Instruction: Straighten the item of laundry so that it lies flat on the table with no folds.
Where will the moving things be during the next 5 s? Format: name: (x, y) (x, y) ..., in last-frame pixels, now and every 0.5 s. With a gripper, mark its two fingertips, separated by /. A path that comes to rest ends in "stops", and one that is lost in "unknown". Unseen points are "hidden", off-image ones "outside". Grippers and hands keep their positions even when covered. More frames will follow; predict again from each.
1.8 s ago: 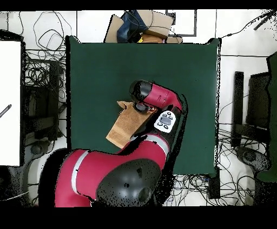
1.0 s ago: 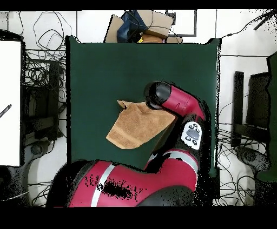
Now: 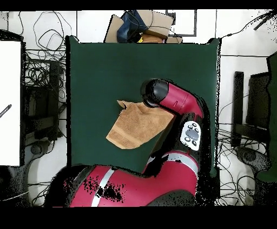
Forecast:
gripper: (156, 91)/(163, 95) (156, 91)/(163, 95) (155, 91)/(162, 95) (151, 92)/(158, 95) (150, 93)/(157, 96) (145, 99)/(152, 102) (140, 102)/(148, 105) (140, 102)/(148, 105) (136, 101)/(144, 104) (132, 102)/(140, 105) (133, 104)/(141, 107)

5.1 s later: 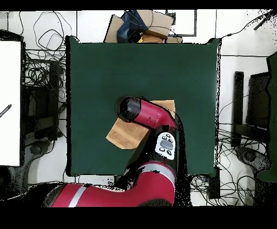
gripper: (134, 104)/(142, 107) (134, 103)/(141, 106) (131, 103)/(139, 105) (133, 103)/(140, 105) (134, 101)/(142, 103) (124, 103)/(132, 105) (131, 106)/(139, 109) (145, 116)/(153, 120) (140, 122)/(148, 124) (136, 122)/(144, 124) (135, 121)/(143, 123)

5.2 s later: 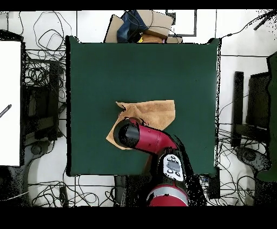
gripper: (133, 120)/(141, 122) (130, 115)/(138, 116) (129, 110)/(137, 112) (129, 109)/(138, 111) (129, 111)/(137, 112) (128, 112)/(136, 114) (123, 115)/(131, 117) (122, 116)/(130, 117) (122, 118)/(130, 119) (122, 117)/(130, 118) (122, 114)/(131, 116)

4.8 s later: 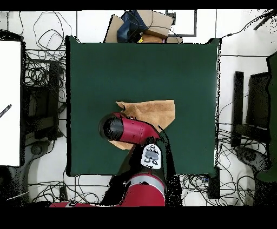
gripper: (122, 116)/(130, 118) (122, 113)/(130, 115) (122, 108)/(130, 110) (126, 105)/(134, 107) (127, 105)/(135, 107) (122, 108)/(130, 109) (121, 108)/(129, 110) (123, 109)/(128, 110) (127, 111)/(127, 111) stops

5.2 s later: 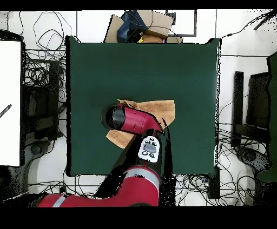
gripper: (129, 111)/(129, 111) (130, 112)/(130, 112) (130, 112)/(130, 112) (129, 112)/(129, 112) (126, 112)/(133, 114) (124, 112)/(132, 114) (124, 112)/(132, 114) (125, 112)/(133, 114) (126, 113)/(134, 114) (126, 114)/(133, 116) (125, 116)/(133, 118)

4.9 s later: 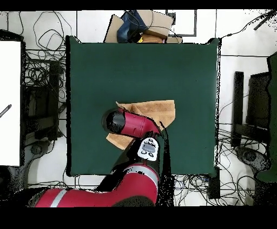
gripper: (126, 115)/(133, 117) (125, 116)/(133, 118) (128, 117)/(128, 117) (128, 116)/(128, 116) (128, 116)/(128, 116) (128, 113)/(128, 113) (125, 111)/(125, 111) (126, 113)/(126, 113) (129, 115)/(129, 115) stops

